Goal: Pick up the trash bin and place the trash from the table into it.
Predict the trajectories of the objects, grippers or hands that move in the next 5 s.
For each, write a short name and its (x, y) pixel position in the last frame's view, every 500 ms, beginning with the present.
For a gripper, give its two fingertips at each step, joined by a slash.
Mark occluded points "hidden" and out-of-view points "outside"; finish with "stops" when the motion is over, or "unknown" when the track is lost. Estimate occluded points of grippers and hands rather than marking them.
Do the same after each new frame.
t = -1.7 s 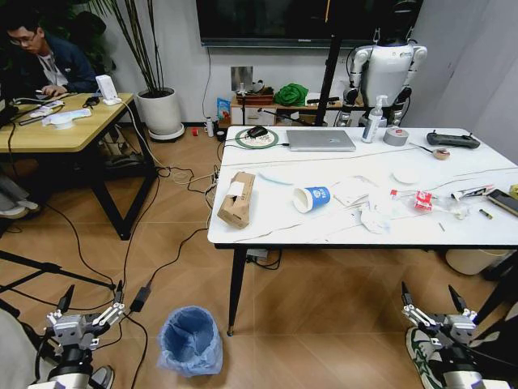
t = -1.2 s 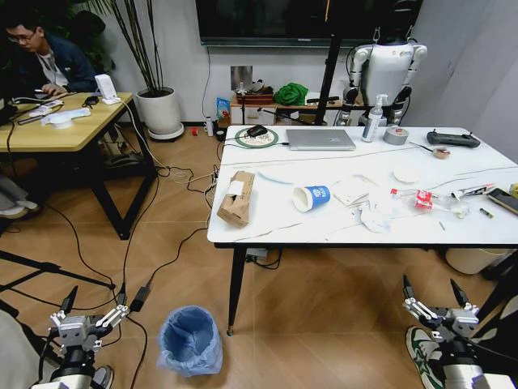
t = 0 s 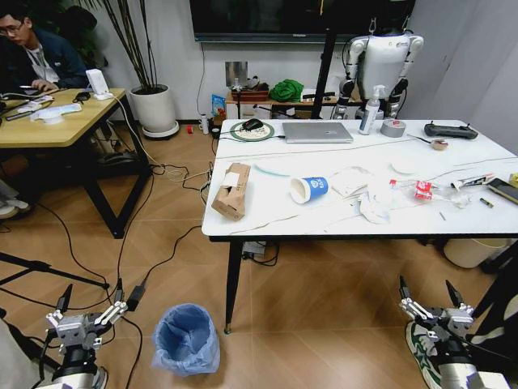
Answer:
trash bin with blue liner: (186, 340) (185, 338) (184, 337) (183, 334) (182, 333) (181, 331) (179, 330) (178, 328) (177, 326) (176, 324) (175, 322)
brown cardboard box: (231, 191) (231, 187) (230, 183) (230, 177) (229, 172) (229, 166) (228, 161) (227, 155) (226, 149) (226, 142) (225, 136)
robot's left gripper: (75, 287)/(119, 281) (72, 292)/(117, 286) (76, 289)/(120, 283) (74, 290)/(118, 283) (75, 290)/(118, 283) (75, 291)/(119, 284) (73, 294)/(117, 286) (69, 296)/(114, 288) stops

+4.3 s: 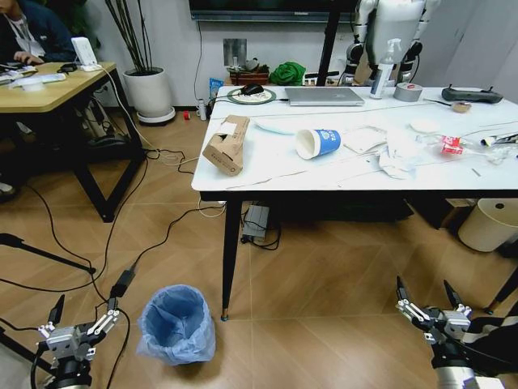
trash bin with blue liner: (176, 325) (175, 323) (174, 321) (172, 318) (171, 317) (171, 316) (171, 316) (171, 316) (171, 316) (171, 318) (174, 326)
brown cardboard box: (226, 145) (225, 139) (225, 132) (224, 126) (223, 118) stops
robot's left gripper: (67, 298)/(112, 290) (69, 297)/(114, 289) (71, 297)/(115, 289) (72, 297)/(116, 289) (73, 298)/(116, 290) (70, 305)/(113, 295) (102, 305)/(136, 294) (119, 325)/(150, 313) (124, 326)/(148, 316) (135, 323)/(143, 319) (141, 320)/(141, 320)
robot's right gripper: (442, 283)/(402, 281) (441, 283)/(402, 280) (439, 283)/(400, 281) (436, 285)/(397, 282) (433, 286)/(395, 284) (425, 287)/(388, 283) (407, 295)/(371, 290) (411, 299)/(375, 293) (409, 296)/(373, 291) stops

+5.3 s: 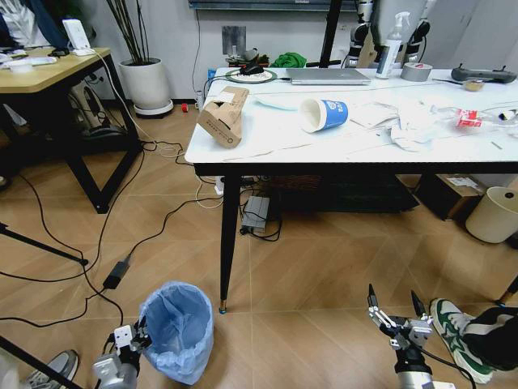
trash bin with blue liner: (176, 331) (184, 333) (176, 320) (200, 318) (226, 324) (237, 331) (240, 331) (238, 331) (238, 329) stops
brown cardboard box: (223, 117) (223, 117) (223, 117) (223, 117) (223, 117) (224, 121) (224, 129) (225, 138) (226, 145) (227, 152) (228, 159)
robot's left gripper: (144, 319)/(144, 319) (147, 315)/(147, 315) (135, 301)/(135, 301) (159, 295)/(159, 295) (186, 305)/(186, 305) (194, 315)/(194, 315) (195, 312)/(195, 312) stops
robot's right gripper: (409, 292)/(373, 288) (414, 292)/(378, 289) (423, 294)/(385, 291) (424, 296)/(386, 293) stops

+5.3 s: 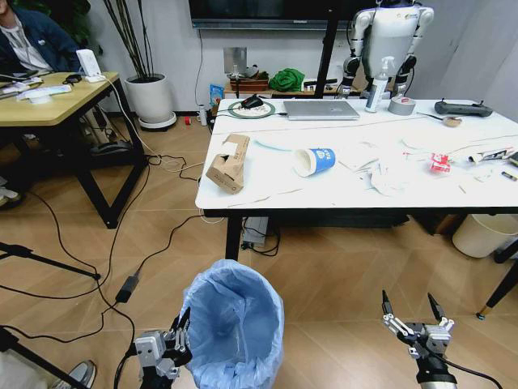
trash bin with blue liner: (233, 327) (233, 328) (234, 328) (235, 329) (236, 330) (236, 330) (236, 330) (233, 326) (218, 328) (213, 332) (204, 332)
brown cardboard box: (228, 164) (229, 170) (230, 176) (230, 182) (231, 187) (231, 193) (231, 198) (232, 201) stops
robot's left gripper: (188, 312)/(188, 312) (189, 314)/(189, 314) (190, 313)/(190, 313) (191, 314)/(191, 313) (192, 314)/(192, 314) (192, 315)/(192, 315) (191, 316)/(192, 316) (188, 310)/(188, 310) (177, 310)/(177, 310) (166, 319)/(166, 319) (159, 318)/(159, 318)
robot's right gripper: (426, 296)/(387, 294) (423, 296)/(385, 295) (423, 296)/(385, 295) (424, 296)/(386, 294) (424, 295)/(385, 294) (423, 293)/(385, 292) (422, 292)/(384, 291) (422, 293)/(384, 292) (426, 264)/(387, 264) (415, 222)/(377, 228) (400, 204)/(364, 212)

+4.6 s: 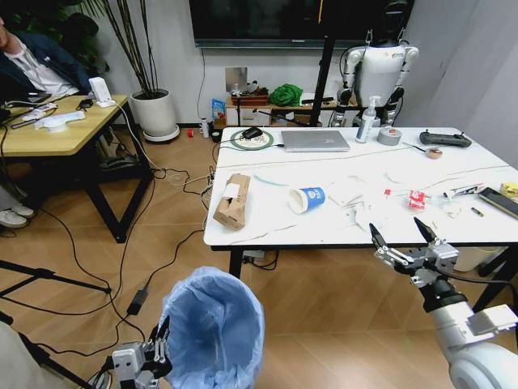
trash bin with blue liner: (213, 333) (202, 332) (193, 331) (187, 334) (183, 331) stops
robot's left gripper: (167, 321)/(167, 321) (158, 318)/(158, 318) (147, 322)/(147, 322) (142, 325)/(142, 325) (136, 323)/(137, 323) (136, 322)/(136, 322) (137, 322)/(137, 322) (137, 321)/(137, 321) stops
robot's right gripper: (411, 219)/(374, 226) (399, 202)/(363, 210) (352, 187)/(323, 195) (302, 184)/(276, 195) (260, 190)/(232, 197) (248, 199)/(218, 203) (238, 191)/(208, 196) (248, 200)/(219, 204) (245, 205)/(216, 209) (243, 206)/(218, 209) (239, 206)/(226, 208)

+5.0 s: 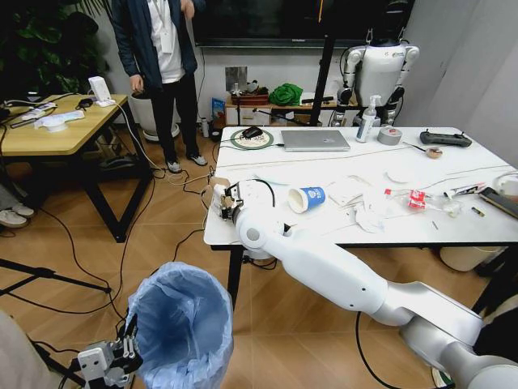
trash bin with blue liner: (180, 328) (194, 328) (206, 328) (217, 328) (225, 333) (228, 323) (232, 325) (231, 324) (221, 322) stops
brown cardboard box: (223, 199) (248, 186) (267, 177) (262, 181) (266, 182) (280, 216) (259, 242) (236, 242) (179, 245) (179, 253) (187, 261)
robot's left gripper: (134, 318)/(135, 318) (144, 317)/(144, 317) (164, 317)/(164, 317) (174, 316)/(174, 316) (183, 315)/(183, 315) (187, 296)/(187, 296) (191, 295)/(191, 295) (187, 296)/(188, 296) (179, 297)/(179, 297) (175, 294)/(175, 294) (175, 291)/(175, 291)
robot's right gripper: (239, 206)/(226, 208) (250, 196)/(243, 196) (296, 184)/(289, 183) (294, 200)/(287, 204) (298, 203)/(291, 208) (310, 233)/(304, 238) (293, 246)/(287, 256) (273, 238)/(269, 249) (223, 234)/(219, 245) (217, 245)/(215, 256) (229, 248)/(227, 258)

